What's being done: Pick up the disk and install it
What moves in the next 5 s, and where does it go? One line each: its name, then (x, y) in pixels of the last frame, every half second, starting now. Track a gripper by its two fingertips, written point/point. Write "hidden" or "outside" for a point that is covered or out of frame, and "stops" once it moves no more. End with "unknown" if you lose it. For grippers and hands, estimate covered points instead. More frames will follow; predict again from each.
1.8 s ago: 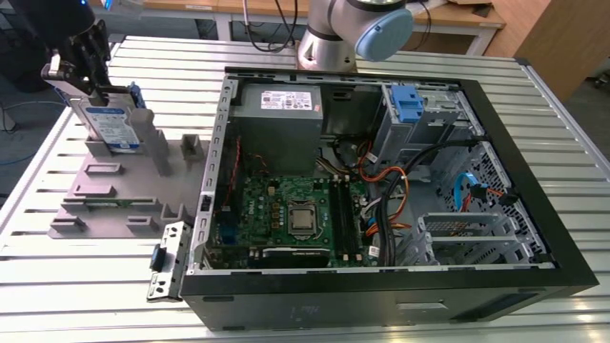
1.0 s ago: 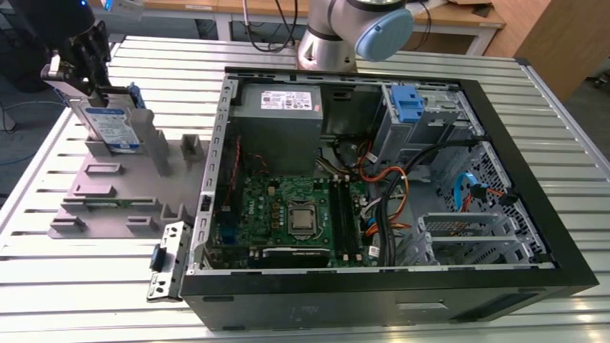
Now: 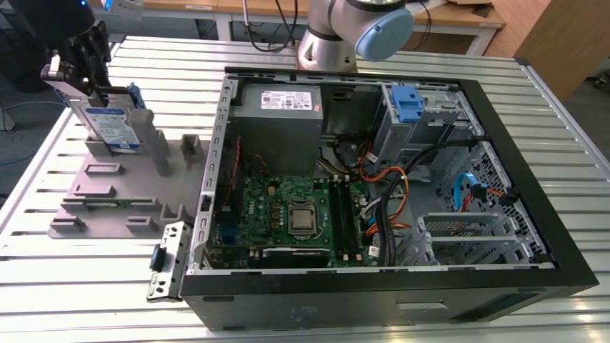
hard disk in blue caddy: (111, 121) (110, 121) (110, 121) (109, 121) (109, 121) (109, 121) (107, 118) (106, 116) (104, 113) (102, 109) (101, 106)
black robot gripper: (99, 104)/(104, 94) (99, 104)/(103, 94) (98, 104)/(103, 94) (98, 104)/(103, 95) (98, 105)/(102, 95) (97, 105)/(102, 95) (96, 102)/(100, 93) (94, 99)/(99, 90) (92, 96)/(97, 87) (89, 92)/(94, 83) (88, 89)/(92, 79)

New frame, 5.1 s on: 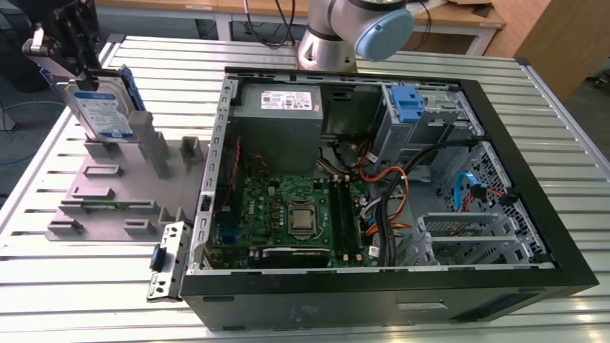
hard disk in blue caddy: (101, 106) (98, 102) (97, 101) (97, 101) (95, 97) (92, 92) (90, 88) (88, 84) (86, 80) (84, 76) (82, 72)
black robot gripper: (88, 89)/(92, 79) (85, 85)/(90, 75) (84, 83)/(89, 73) (84, 83)/(89, 73) (81, 78)/(86, 69) (78, 73)/(83, 64) (75, 69)/(80, 59) (72, 64)/(77, 54) (70, 59)/(75, 50) (67, 54)/(72, 45) (65, 50)/(70, 40)

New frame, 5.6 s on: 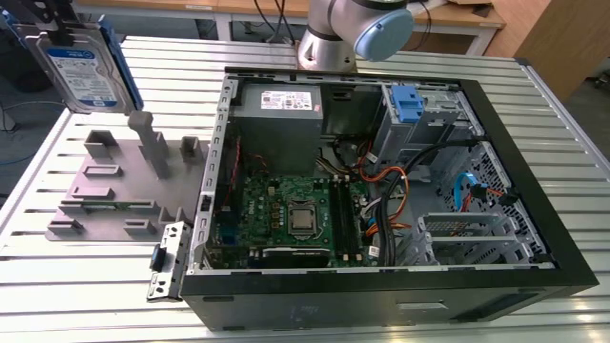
hard disk in blue caddy: (80, 67) (77, 63) (77, 62) (76, 60) (75, 59) (74, 55) (72, 52) (71, 49) stops
black robot gripper: (62, 44)/(67, 34) (58, 38)/(63, 29) (57, 37)/(62, 27) (57, 36)/(62, 26) (56, 34)/(61, 25) (53, 30)/(58, 21) (51, 26)/(55, 17) (48, 22)/(53, 13) stops

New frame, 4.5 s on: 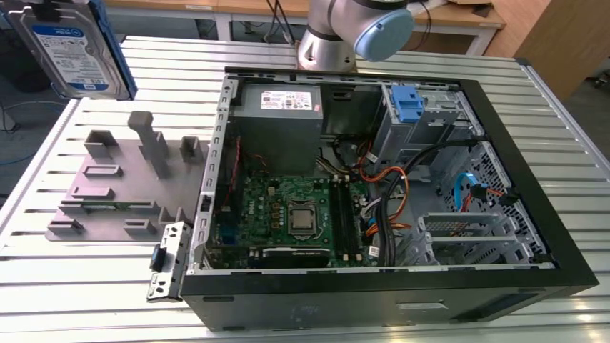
hard disk in blue caddy: (71, 48) (69, 46) (67, 43) (66, 37) (64, 34) (64, 33) (64, 33) (63, 32) stops
black robot gripper: (48, 20)/(52, 11) (46, 18)/(51, 9) (43, 14)/(48, 6) (41, 8)/(46, 1) (39, 4)/(43, 0) (38, 3)/(43, 0) (38, 3)/(43, 0) outside outside outside outside

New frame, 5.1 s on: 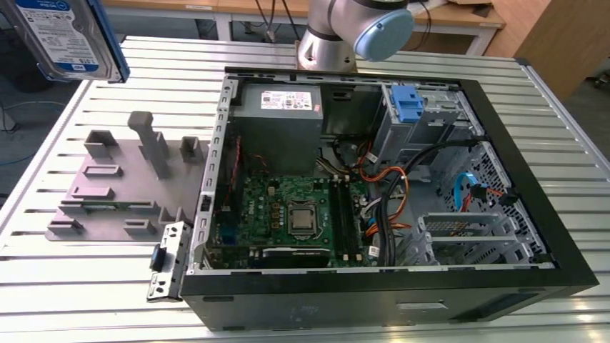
hard disk in blue caddy: (61, 28) (60, 26) (60, 25) (60, 24) (59, 23) (59, 22) (58, 22) (58, 21) (57, 18) stops

